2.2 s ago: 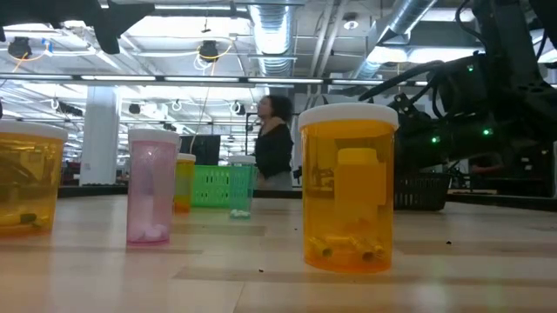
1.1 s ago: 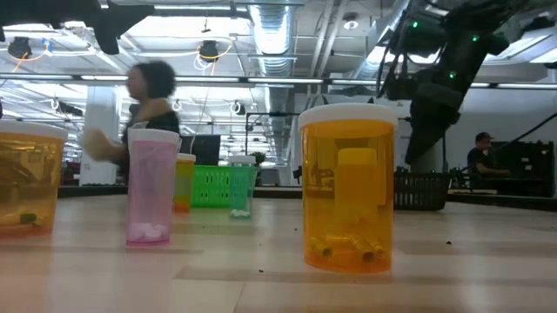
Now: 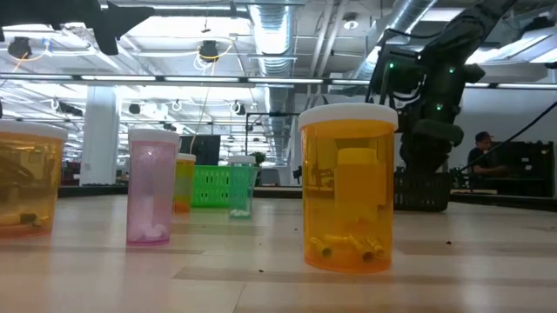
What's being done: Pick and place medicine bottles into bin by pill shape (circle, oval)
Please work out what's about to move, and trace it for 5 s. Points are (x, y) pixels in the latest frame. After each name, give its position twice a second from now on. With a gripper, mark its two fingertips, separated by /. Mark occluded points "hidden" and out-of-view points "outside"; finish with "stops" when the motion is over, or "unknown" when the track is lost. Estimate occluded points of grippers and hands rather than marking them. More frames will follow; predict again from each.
teal pill bottle: hidden (421, 147) (476, 120) (539, 190) (537, 195) (489, 162) (437, 144) (435, 166) (447, 185) (445, 190) (445, 190)
right gripper: (423, 197)/(418, 194) (437, 149)/(429, 144) (499, 115)/(480, 107) (555, 174)/(531, 164) (555, 176)/(526, 167) (508, 149)/(475, 147) (447, 135)/(422, 133) (446, 154)/(418, 152) (459, 170)/(431, 169) (458, 166)/(419, 162) (528, 143)/(469, 139)

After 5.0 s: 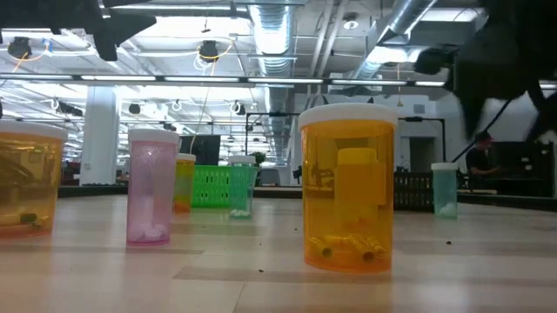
teal pill bottle: (445, 190) (445, 190) (445, 190) (445, 190) (445, 190) (445, 190) (445, 190) (445, 190) (445, 190) (434, 178) (421, 162)
right gripper: (528, 143)/(469, 139) (468, 107)/(448, 102) (448, 113)/(437, 114) (453, 143)/(431, 151) (450, 155)/(429, 161) (452, 164)/(431, 167) (452, 165)/(431, 168) (453, 167)/(432, 169) (454, 171)/(436, 171) (442, 159)/(427, 158) (428, 143)/(415, 142)

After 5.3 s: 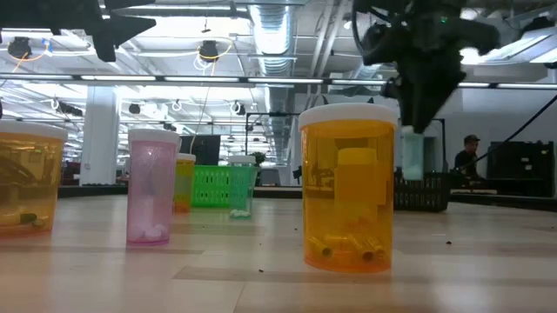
right gripper: (419, 134)/(407, 132) (386, 117)/(381, 117) (374, 158)/(368, 156) (367, 171)/(361, 170) (370, 177)/(364, 176) (370, 180)/(364, 178) (370, 182)/(364, 180) (371, 183)/(365, 181) (373, 183)/(365, 181) (376, 183)/(365, 181) (380, 149)/(372, 147)

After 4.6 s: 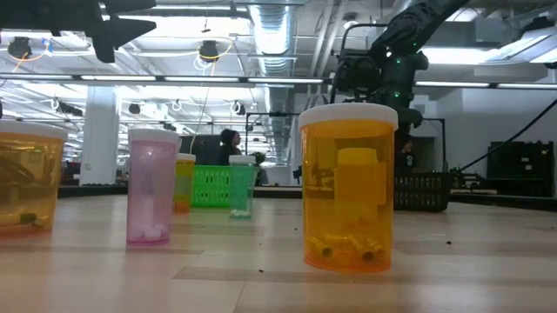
right gripper: (377, 183)/(366, 181) (381, 140)/(373, 139) (383, 100)/(372, 103) (379, 105)/(353, 115) (382, 139)/(358, 145) (383, 149)/(360, 154) (383, 163)/(362, 167) (379, 165)/(367, 167) (380, 150)/(369, 152) (391, 146)/(382, 146) (402, 143)/(396, 140)

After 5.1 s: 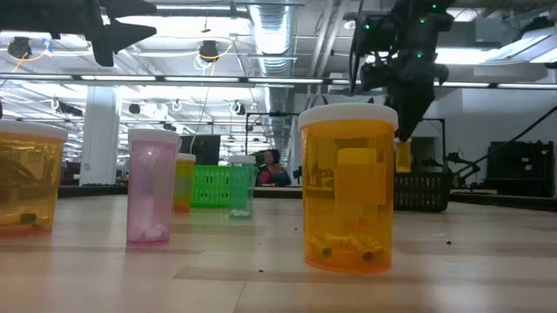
small orange pill bottle: (403, 155) (401, 177) (400, 182) (403, 186) stops
right gripper: (405, 142)/(399, 138) (401, 164)/(395, 161) (400, 167)/(394, 165) (406, 172)/(398, 170) (406, 168)/(394, 165) (396, 142)/(386, 140) (376, 122)/(368, 121) (317, 128)/(312, 125) (258, 134)/(255, 130) (239, 143)/(240, 138) (231, 154)/(236, 148)

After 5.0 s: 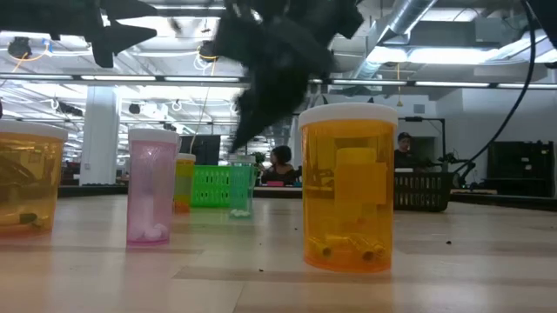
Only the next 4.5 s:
right gripper: (231, 154)/(236, 148) (236, 174)/(234, 162) (275, 160)/(273, 151) (325, 143)/(321, 137) (374, 127)/(370, 123) (372, 142)/(367, 138) (370, 156)/(365, 153) (368, 168)/(363, 165) (368, 175)/(363, 172) (369, 177)/(362, 173)

